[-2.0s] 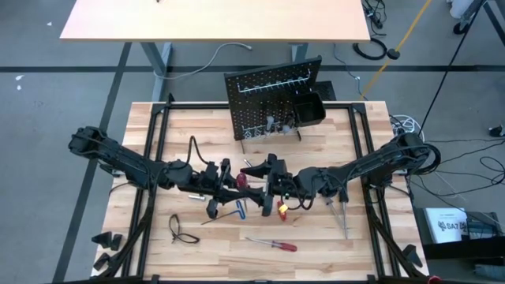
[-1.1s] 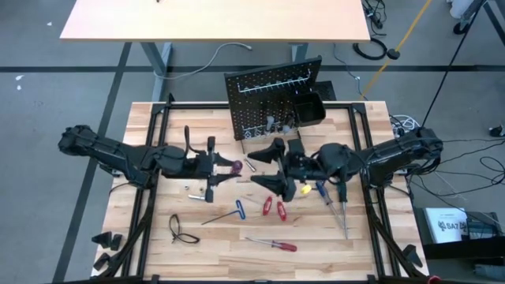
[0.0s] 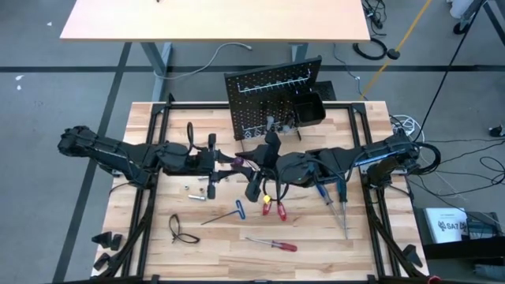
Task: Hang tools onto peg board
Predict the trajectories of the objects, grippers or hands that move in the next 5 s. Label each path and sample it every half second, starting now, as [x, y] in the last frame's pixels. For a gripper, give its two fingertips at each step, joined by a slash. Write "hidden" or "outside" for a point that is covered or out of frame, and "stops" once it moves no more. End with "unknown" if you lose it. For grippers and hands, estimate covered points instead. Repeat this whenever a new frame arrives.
red-handled screwdriver: [235, 166] [247, 161] [256, 139] [258, 136] [258, 132] [257, 130] [256, 130] hidden hidden hidden hidden
robot's left gripper: [242, 162]/[242, 169] [235, 151]/[239, 168] [206, 142]/[212, 156] [205, 148]/[211, 160] [206, 149]/[212, 161] stops
robot's right gripper: [232, 163]/[236, 155] [243, 157]/[247, 151] [251, 134]/[256, 129] [252, 128]/[258, 124] [254, 124]/[259, 121] [253, 122]/[258, 118] [251, 121]/[256, 118] [249, 125]/[254, 121] [252, 124]/[257, 121] [252, 124]/[257, 121] [250, 129]/[256, 125]

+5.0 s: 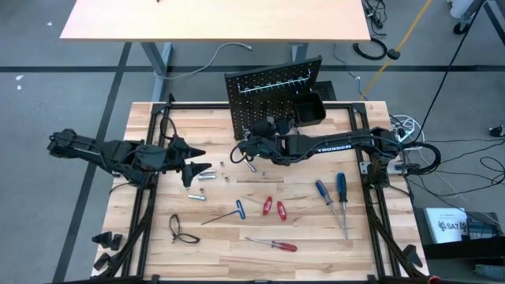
red-handled screwdriver: [274, 244] [274, 244] [274, 244] [274, 244] [274, 244] [273, 238] [272, 227] [271, 213] [270, 180] [270, 166] [271, 163]
robot's left gripper: [207, 153]/[212, 165] [207, 153]/[212, 165] [208, 162]/[211, 174] [234, 202]/[231, 218] [250, 226]/[243, 242] [256, 230]/[252, 245] [252, 237]/[252, 237] [251, 210]/[251, 211] [244, 182]/[244, 182] [245, 172]/[245, 172] [246, 172]/[246, 172]
robot's right gripper: [250, 129]/[256, 125] [243, 138]/[261, 127] [243, 172]/[258, 158] [262, 201]/[279, 190] [280, 220]/[296, 209] [288, 225]/[305, 214] [288, 225]/[306, 215] [287, 200]/[301, 193] [305, 169]/[314, 164] [292, 165]/[303, 160] [271, 160]/[285, 153]

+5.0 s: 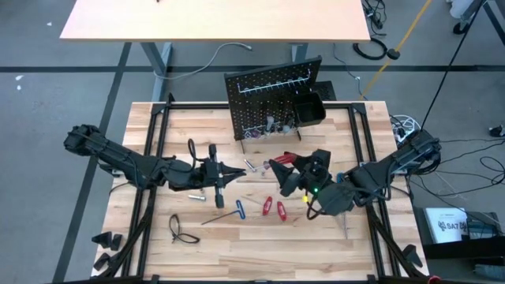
red-handled screwdriver: [271, 163] [270, 163] [270, 161] [260, 157] [249, 151] hidden hidden hidden hidden hidden hidden
robot's left gripper: [246, 172]/[246, 172] [245, 171]/[246, 172] [244, 170]/[245, 176] [216, 157]/[217, 163] [208, 158]/[209, 165] stops
robot's right gripper: [271, 160]/[285, 153] [274, 156]/[280, 153] [277, 153]/[280, 151] [263, 148]/[267, 146] [248, 143]/[251, 140] [237, 131]/[241, 127] [240, 123]/[244, 120] [242, 124]/[246, 120] [241, 127]/[244, 124] stops

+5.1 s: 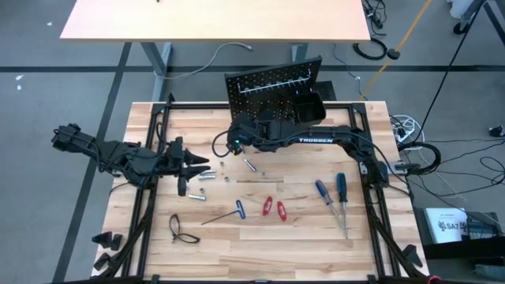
large blue and black screwdriver: [343, 203] [343, 203] [343, 203] [343, 203] [343, 203] [343, 203] [343, 203] [343, 203] [343, 203] [339, 191] [331, 172]
robot's left gripper: [210, 161]/[211, 167] [210, 161]/[211, 167] [210, 161]/[211, 167] [210, 170]/[210, 176] [220, 180]/[220, 187] [241, 194]/[240, 200] [243, 195]/[242, 202] [243, 195]/[242, 202] [244, 192]/[243, 198] stops
robot's right gripper: [240, 128]/[244, 125] [239, 133]/[249, 124] [237, 139]/[249, 127] [237, 162]/[248, 148] [260, 194]/[272, 180] [287, 192]/[300, 178] [301, 214]/[314, 201] [329, 200]/[345, 197] [334, 192]/[348, 192] [334, 191]/[344, 191] [331, 187]/[337, 187]

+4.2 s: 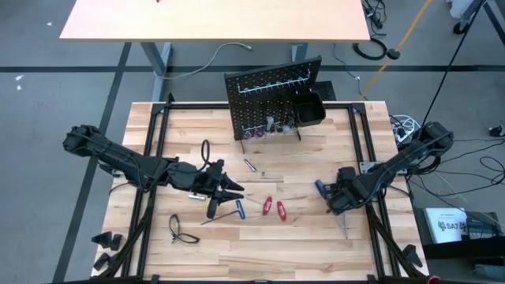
large blue and black screwdriver: [343, 203] [336, 184] [329, 164] [321, 145] [337, 111] [333, 89] [327, 82] [327, 85] [322, 81] [323, 74] [325, 67]
robot's left gripper: [244, 190]/[244, 196] [244, 191]/[243, 197] [244, 191]/[243, 197] [244, 191]/[243, 197] [243, 190]/[243, 196] [228, 180]/[226, 187] [223, 166]/[222, 173] [228, 132]/[229, 137] stops
robot's right gripper: [337, 190]/[349, 189] [336, 191]/[343, 191] [329, 179]/[335, 178] [316, 136]/[322, 133] [338, 96]/[345, 95] [331, 72]/[336, 70] [330, 76]/[332, 76] [326, 80]/[330, 77] [324, 71]/[329, 69] [322, 65]/[328, 64] [324, 57]/[330, 56]

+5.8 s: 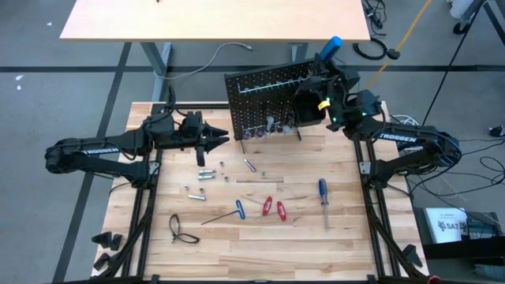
large blue and black screwdriver: [319, 63] [316, 66] [309, 69] stops
blue and clear handled screwdriver: [324, 201] [324, 201] [324, 201] [324, 201] [324, 201] [324, 201] [324, 201] [324, 201] [324, 201] [315, 187] [306, 173]
robot's left gripper: [229, 133]/[229, 138] [229, 133]/[229, 138] [229, 136]/[229, 141] [229, 136]/[229, 141] [229, 136]/[229, 142] [227, 147]/[227, 153] stops
robot's right gripper: [318, 54]/[325, 54] [315, 57]/[321, 57] [306, 61]/[313, 61] [300, 66]/[319, 64] [309, 68]/[330, 66] [300, 102]/[318, 92] [288, 168]/[297, 155] [310, 190]/[326, 187] [315, 193]/[329, 190] [316, 192]/[327, 191] [307, 185]/[313, 184]

